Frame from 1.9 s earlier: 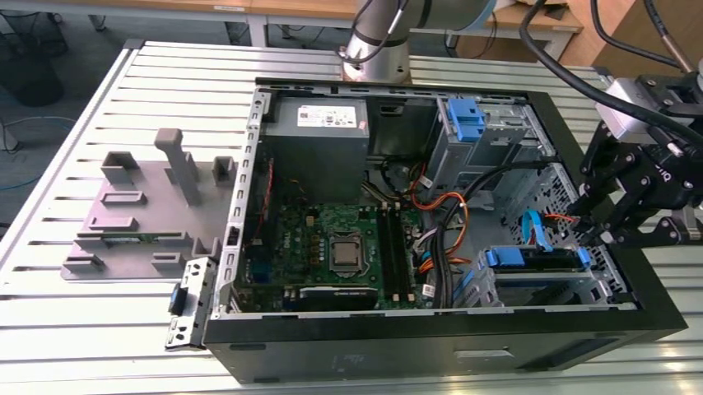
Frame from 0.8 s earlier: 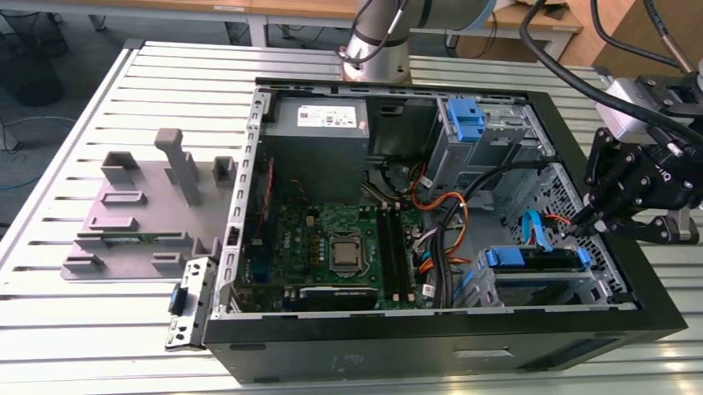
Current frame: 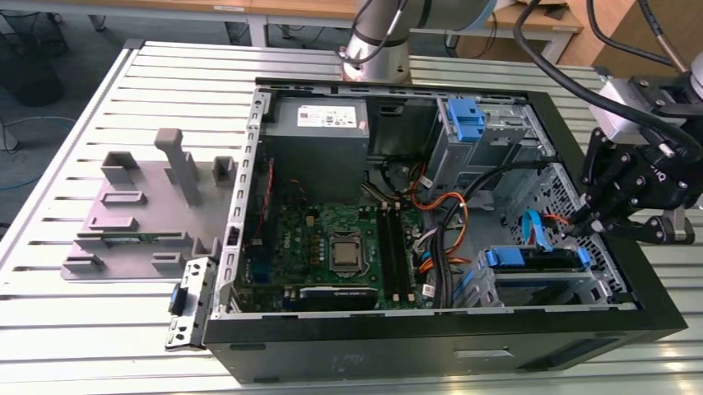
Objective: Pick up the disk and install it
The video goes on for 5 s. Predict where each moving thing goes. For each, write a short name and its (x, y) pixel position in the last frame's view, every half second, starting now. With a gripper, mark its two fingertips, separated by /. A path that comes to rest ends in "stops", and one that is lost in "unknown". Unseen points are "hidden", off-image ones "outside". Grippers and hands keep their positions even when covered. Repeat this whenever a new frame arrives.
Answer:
black robot gripper: (565, 229)/(569, 236) (563, 233)/(568, 240) (562, 237)/(566, 243) (560, 240)/(565, 247) (560, 243)/(564, 250) stops

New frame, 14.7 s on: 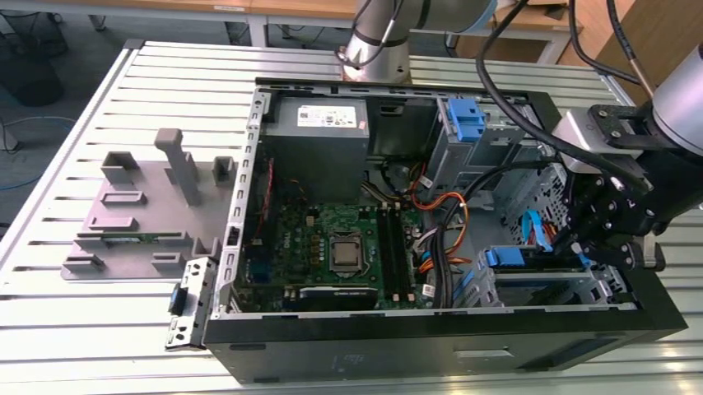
black robot gripper: (549, 248)/(554, 255) (549, 249)/(553, 255) (548, 249)/(552, 256) (548, 249)/(552, 256) (547, 250)/(551, 257) (548, 246)/(555, 257) (551, 241)/(562, 256) (555, 236)/(568, 255) stops

